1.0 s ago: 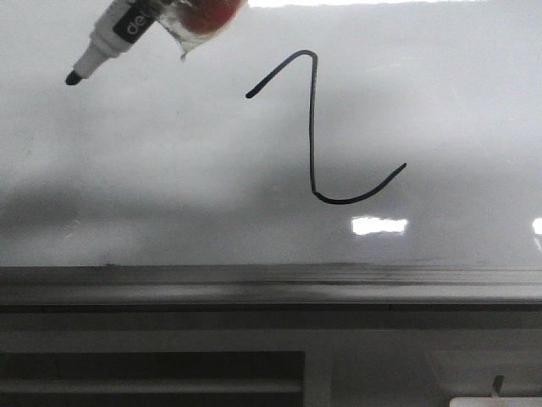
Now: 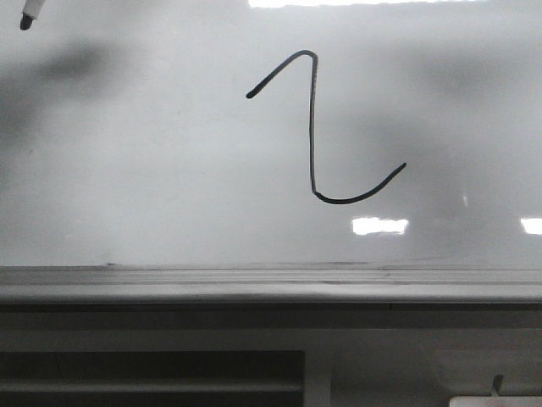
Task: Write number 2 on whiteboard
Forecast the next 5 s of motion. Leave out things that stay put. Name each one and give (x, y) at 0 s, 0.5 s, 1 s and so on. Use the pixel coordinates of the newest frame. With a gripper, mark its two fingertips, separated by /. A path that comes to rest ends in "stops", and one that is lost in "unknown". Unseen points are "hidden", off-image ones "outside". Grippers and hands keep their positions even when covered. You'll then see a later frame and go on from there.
black-tip marker with taped red magnet: (34, 4) (42, 24) (54, 36) (61, 42) stops
black robot gripper: outside (64, 5)/(44, 3) (71, 9)/(51, 5) (85, 22)/(58, 15) outside outside outside outside outside outside outside

